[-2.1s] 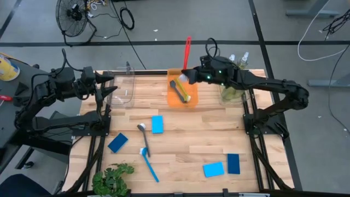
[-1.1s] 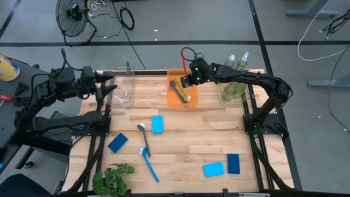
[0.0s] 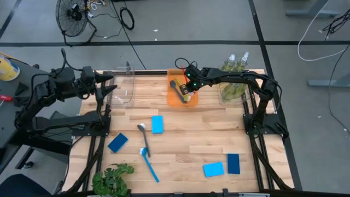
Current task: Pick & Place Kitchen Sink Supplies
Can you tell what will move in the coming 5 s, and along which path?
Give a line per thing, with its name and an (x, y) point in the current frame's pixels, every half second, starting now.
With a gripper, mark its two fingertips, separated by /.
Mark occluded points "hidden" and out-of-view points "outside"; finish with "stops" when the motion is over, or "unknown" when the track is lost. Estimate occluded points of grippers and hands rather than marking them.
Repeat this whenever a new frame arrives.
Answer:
robot's right gripper: (188, 89)/(189, 89) (187, 89)/(189, 89) (185, 97)/(187, 96) (192, 108)/(193, 106) (213, 129)/(213, 126) (218, 145)/(218, 142) (218, 162)/(217, 159) (218, 167)/(214, 159) (213, 173)/(209, 163) (209, 173)/(205, 164) (206, 172)/(202, 164)

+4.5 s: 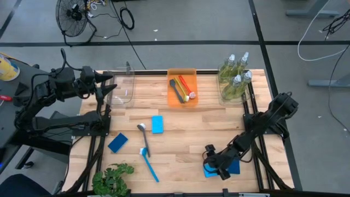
light blue sponge: (213, 170) (213, 170) (214, 170) (214, 170) (211, 162) (202, 140) (195, 116) (192, 93) (195, 81) (198, 77) (198, 77)
robot's left gripper: (114, 77)/(118, 85) (114, 77)/(118, 85) (114, 77)/(118, 85) (114, 77)/(118, 85) (114, 77)/(118, 85) (114, 77)/(118, 85) (115, 74)/(119, 82) (120, 73)/(125, 80) (144, 60)/(149, 67) (169, 64)/(174, 70) (181, 71)/(185, 75)
robot's right gripper: (209, 173)/(205, 164) (206, 172)/(202, 164) (207, 171)/(205, 166) (205, 167)/(205, 167) (203, 165)/(203, 165) (195, 138)/(195, 138) (191, 106)/(191, 106) (190, 82)/(190, 82) (197, 70)/(197, 70) (201, 66)/(201, 66) (201, 66)/(201, 66)

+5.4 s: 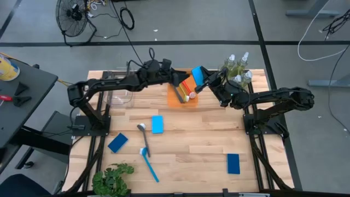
light blue sponge: (199, 77) (198, 78) (197, 80) (196, 80) (196, 80) (196, 80) (197, 82) (188, 72) (164, 73) (141, 74) (126, 76)
robot's left gripper: (187, 73)/(190, 75) (190, 76)/(194, 78) (191, 77)/(195, 79) (189, 74)/(194, 76) (191, 76)/(193, 76) (192, 76)/(192, 76) (192, 78)/(192, 78) (183, 68)/(183, 68) (158, 59)/(159, 59) (136, 65)/(136, 65) (121, 71)/(121, 71)
robot's right gripper: (201, 67)/(201, 67) (201, 68)/(201, 68) (198, 70)/(198, 70) (198, 70)/(198, 70) (197, 70)/(197, 70) (196, 71)/(197, 71) (195, 70)/(199, 68) (196, 68)/(202, 64) (195, 69)/(201, 65) stops

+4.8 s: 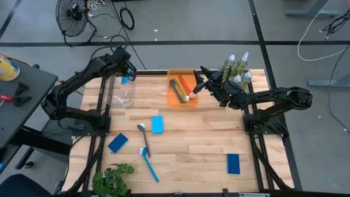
light blue sponge: (127, 75) (124, 77) (120, 78) (121, 82) (123, 85) (124, 87) (125, 87) stops
robot's left gripper: (125, 70)/(125, 70) (117, 70)/(118, 70) (119, 73)/(120, 73) (122, 77)/(122, 78) (123, 80)/(124, 81) (124, 82)/(124, 82) (123, 82)/(125, 83) (121, 81)/(126, 83) (120, 83)/(126, 86) (126, 82)/(131, 85) (144, 86)/(148, 90)
robot's right gripper: (194, 71)/(200, 67) (194, 71)/(200, 67) (194, 71)/(200, 67) (194, 71)/(200, 67) (193, 72)/(200, 68) (193, 72)/(199, 68) (193, 72)/(199, 68) (193, 72)/(199, 68) (193, 72)/(199, 68) (189, 77)/(194, 72) (188, 79)/(193, 73)

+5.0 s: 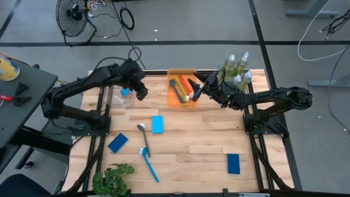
robot's left gripper: (144, 86)/(148, 90) (153, 95)/(155, 101) (155, 101)/(156, 108) (155, 104)/(156, 111) (157, 107)/(157, 114) (158, 109)/(159, 115) (159, 106)/(161, 113) (160, 106)/(161, 112) stops
robot's right gripper: (188, 79)/(193, 73) (186, 86)/(190, 80) (184, 94)/(188, 88) (184, 103)/(187, 96) (185, 113)/(186, 105) (193, 118)/(193, 109) (213, 142)/(208, 134) (231, 155)/(225, 148) (236, 160)/(231, 153) (232, 159)/(228, 152) (233, 160)/(228, 153)

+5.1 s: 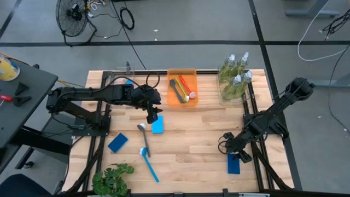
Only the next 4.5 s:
dark blue sponge: (234, 164) (234, 164) (234, 164) (234, 165) (221, 163) (208, 152) (197, 126) (196, 98) (194, 90) (187, 91)
robot's left gripper: (160, 104)/(162, 111) (160, 104)/(162, 111) (160, 104)/(162, 111) (160, 104)/(162, 111) (162, 103)/(164, 110) (166, 101)/(168, 108) (168, 100)/(170, 107) (176, 93)/(178, 100) (178, 90)/(180, 97) (177, 87)/(181, 97)
robot's right gripper: (232, 160)/(228, 153) (232, 160)/(227, 154) (230, 158)/(228, 156) (229, 157)/(229, 157) (222, 160)/(222, 160) (209, 145)/(209, 145) (202, 119)/(202, 119) (206, 94)/(206, 94) (205, 86)/(205, 86) (199, 87)/(199, 87)

